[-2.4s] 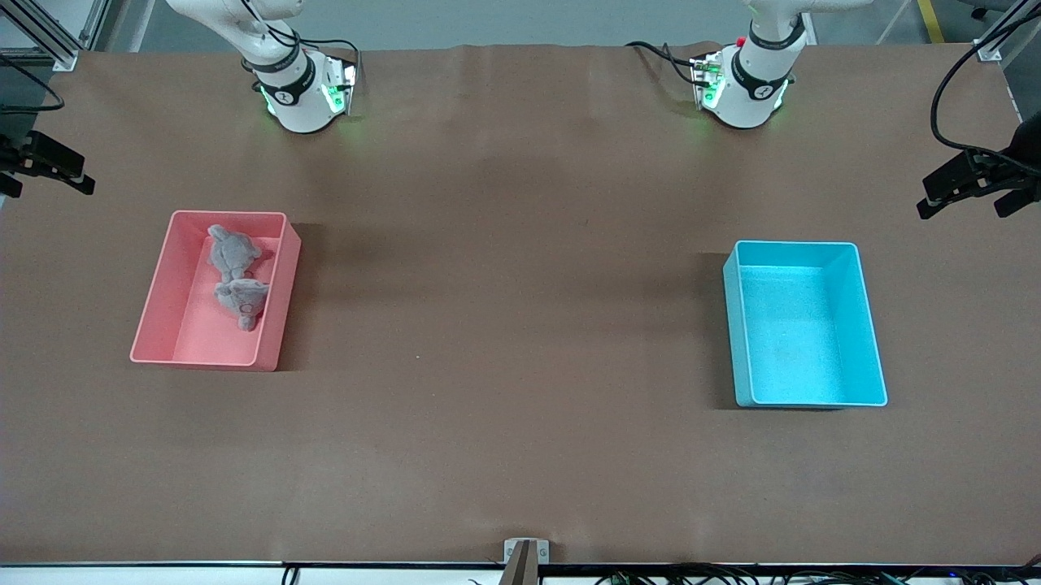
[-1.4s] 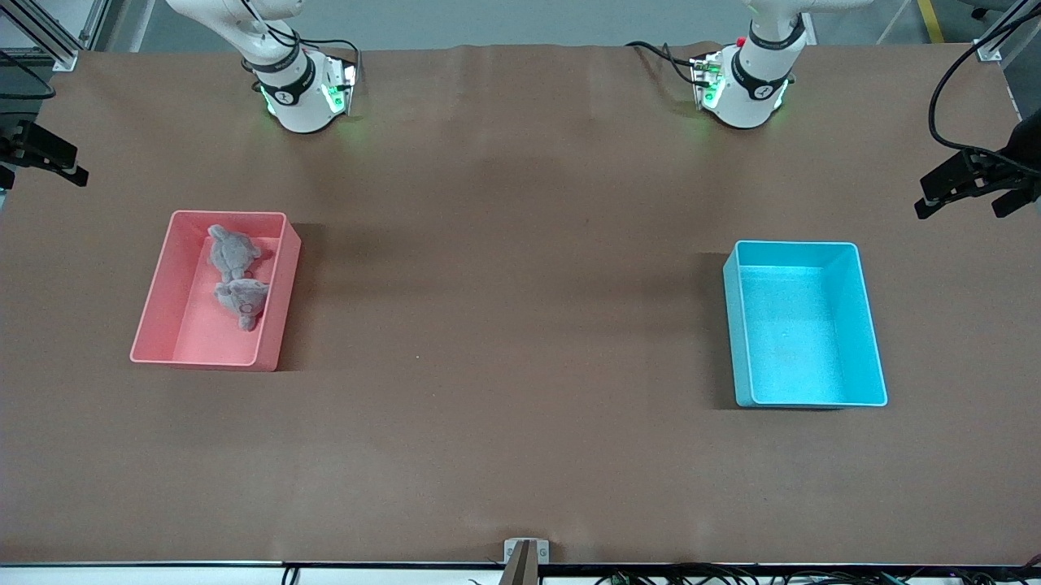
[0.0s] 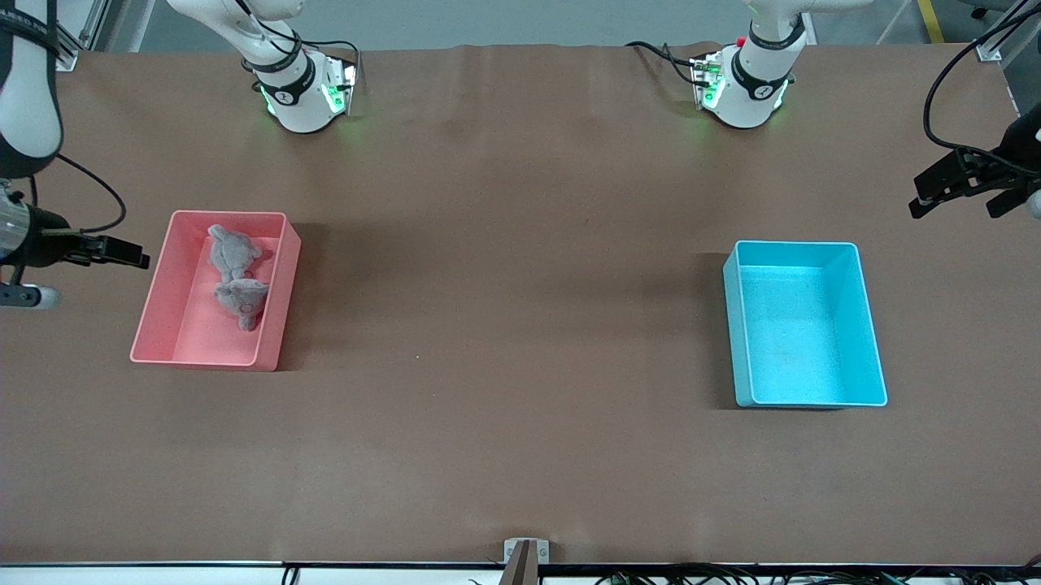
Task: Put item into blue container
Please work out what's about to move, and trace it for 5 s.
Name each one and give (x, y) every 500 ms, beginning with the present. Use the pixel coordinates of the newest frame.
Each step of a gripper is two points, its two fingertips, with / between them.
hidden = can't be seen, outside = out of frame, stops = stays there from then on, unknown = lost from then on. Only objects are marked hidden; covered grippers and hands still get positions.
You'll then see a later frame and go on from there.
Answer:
gray plush toy: (242, 301) (242, 301) (242, 301) (242, 301) (242, 301) (243, 299) (244, 297) (244, 296) (244, 294) (242, 292) (210, 288)
robot's right gripper: (95, 261)/(148, 264) (160, 284)/(204, 290) (210, 294)/(249, 300) (218, 300)/(257, 306) (221, 296)/(259, 303) (227, 294)/(260, 300) (231, 294)/(259, 298) (241, 295)/(252, 297) (243, 295)/(250, 296) (240, 294)/(247, 295) (200, 296)/(208, 298)

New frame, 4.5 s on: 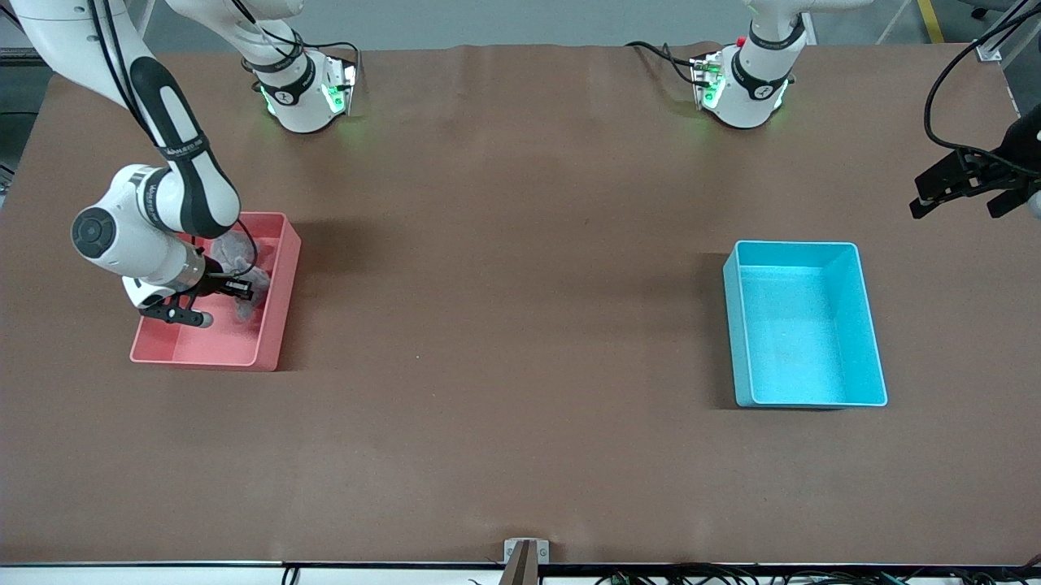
gray plush toy: (242, 292) (210, 288) (240, 286) (360, 283) (457, 288) (505, 299) (524, 305) stops
robot's left gripper: (916, 213)/(987, 212) (916, 213)/(987, 212) (915, 213)/(986, 212) (915, 213)/(987, 212) (915, 213)/(986, 212) (912, 212)/(983, 211) (861, 224)/(927, 226) (771, 251)/(830, 251) (628, 287)/(679, 278) (533, 298)/(578, 285) (502, 316)/(542, 303)
robot's right gripper: (240, 294)/(247, 295) (200, 296)/(208, 298) (225, 291)/(233, 294) (355, 287)/(362, 292) (457, 289)/(463, 295) (504, 302)/(508, 306) (508, 307)/(519, 320) (450, 315)/(482, 346) (318, 303)/(363, 327) (194, 280)/(241, 293) (170, 259)/(211, 271)

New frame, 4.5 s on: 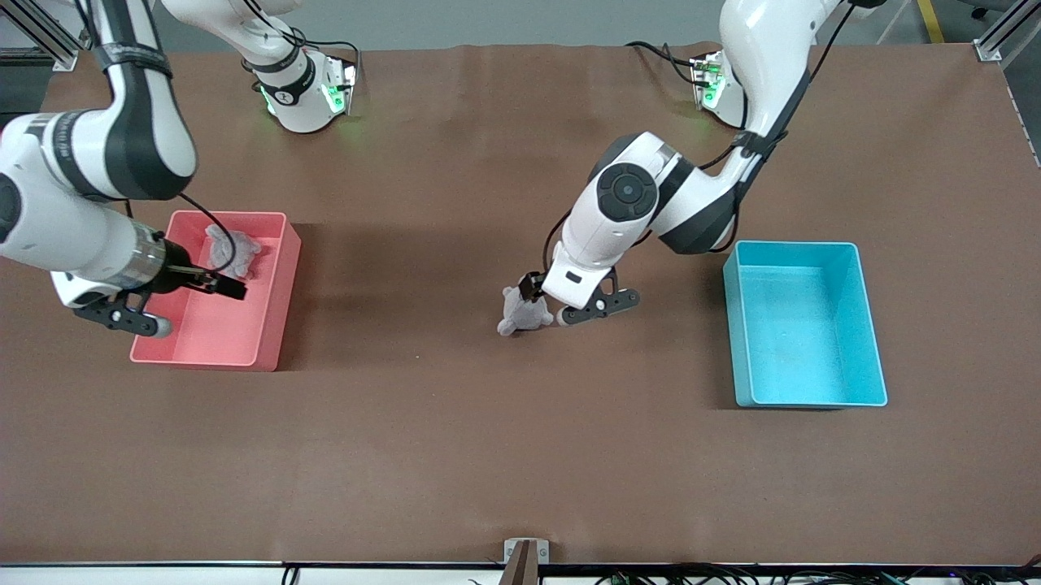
gray plush toy: (525, 307) (525, 307) (525, 307) (525, 307) (525, 307) (527, 306) (536, 305) (623, 295) (718, 291) (782, 295) (802, 299)
gray plush toy: (233, 252) (233, 252) (233, 252) (233, 252) (233, 252) (233, 255) (233, 255) (227, 256) (193, 253) (272, 259) (428, 285)
robot's left gripper: (533, 298)/(578, 285) (502, 316)/(542, 303) (503, 316)/(542, 303) (510, 317)/(549, 305) (511, 310)/(550, 298) (515, 306)/(541, 298) (530, 308)/(541, 303) (622, 289)/(634, 286) (734, 285)/(746, 283) (780, 294)/(792, 294) (801, 296)/(812, 296)
robot's right gripper: (194, 280)/(241, 293) (170, 259)/(210, 271) (205, 255)/(242, 266) (198, 246)/(234, 257) (203, 245)/(238, 255) (207, 244)/(242, 254) (221, 248)/(238, 253) (224, 252)/(231, 254) (178, 251)/(185, 253) (256, 246)/(264, 250) (425, 277)/(430, 283)

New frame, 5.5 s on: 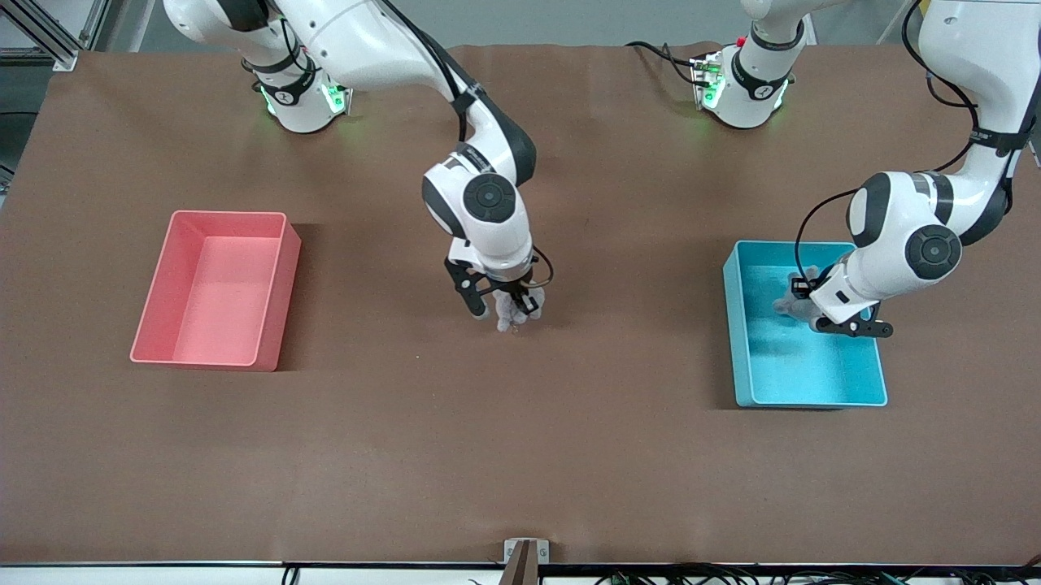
gray plush toy: (519, 302) (535, 309) (535, 312) (535, 312) (535, 312) (535, 312) (535, 312) (574, 316) (622, 321) (670, 326) (773, 342)
robot's left gripper: (802, 297)/(813, 298) (798, 298)/(817, 299) (789, 292)/(837, 298) (749, 289)/(801, 294) (613, 281)/(663, 278) (524, 299)/(569, 296) (513, 311)/(555, 307) (519, 315)/(547, 311) (542, 325)/(554, 323) (647, 316)/(662, 314) (771, 336)/(786, 334)
robot's right gripper: (519, 297)/(523, 303) (532, 298)/(540, 311) (494, 298)/(522, 331) (347, 309)/(392, 332) (191, 310)/(244, 318) (112, 299)/(169, 305) (98, 298)/(157, 304) (107, 298)/(164, 304) (99, 298)/(154, 303) (82, 294)/(142, 298) (81, 288)/(141, 291)

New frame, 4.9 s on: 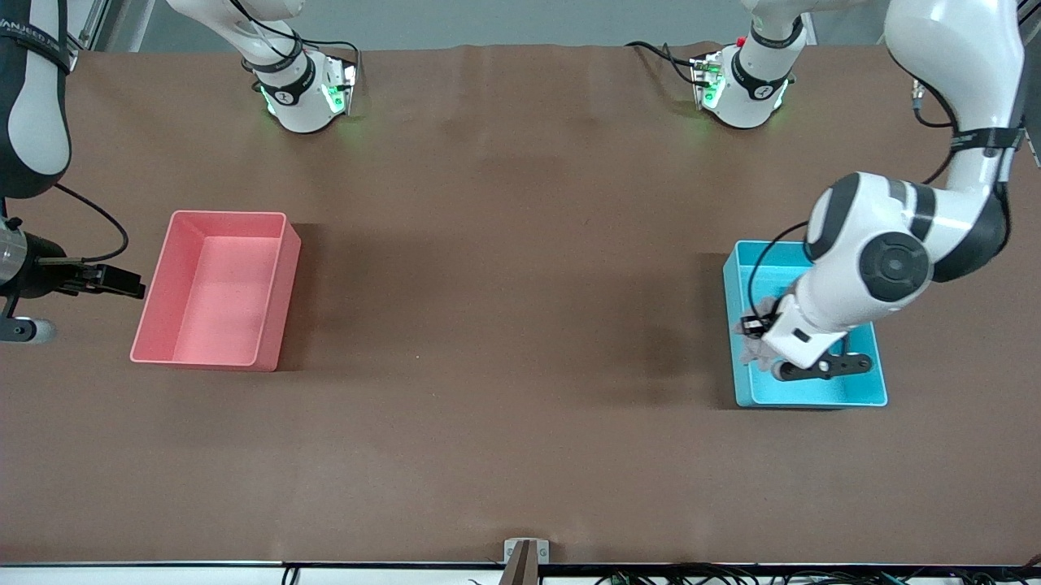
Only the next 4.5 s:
gray plush toy: (768, 341) (813, 346) (801, 361) stops
robot's left gripper: (760, 335)/(775, 333) (810, 343)/(824, 343) (796, 361)/(809, 361) (792, 365)/(807, 366) (796, 358)/(842, 359) (842, 311)/(897, 308) (905, 251)/(967, 249) (907, 233)/(974, 232) (904, 232)/(971, 232) (916, 231)/(986, 231)
robot's right gripper: (81, 289)/(141, 292) (68, 261)/(130, 263) (50, 215)/(116, 217) (48, 209)/(114, 211) (57, 210)/(123, 211) (73, 205)/(135, 205) stops

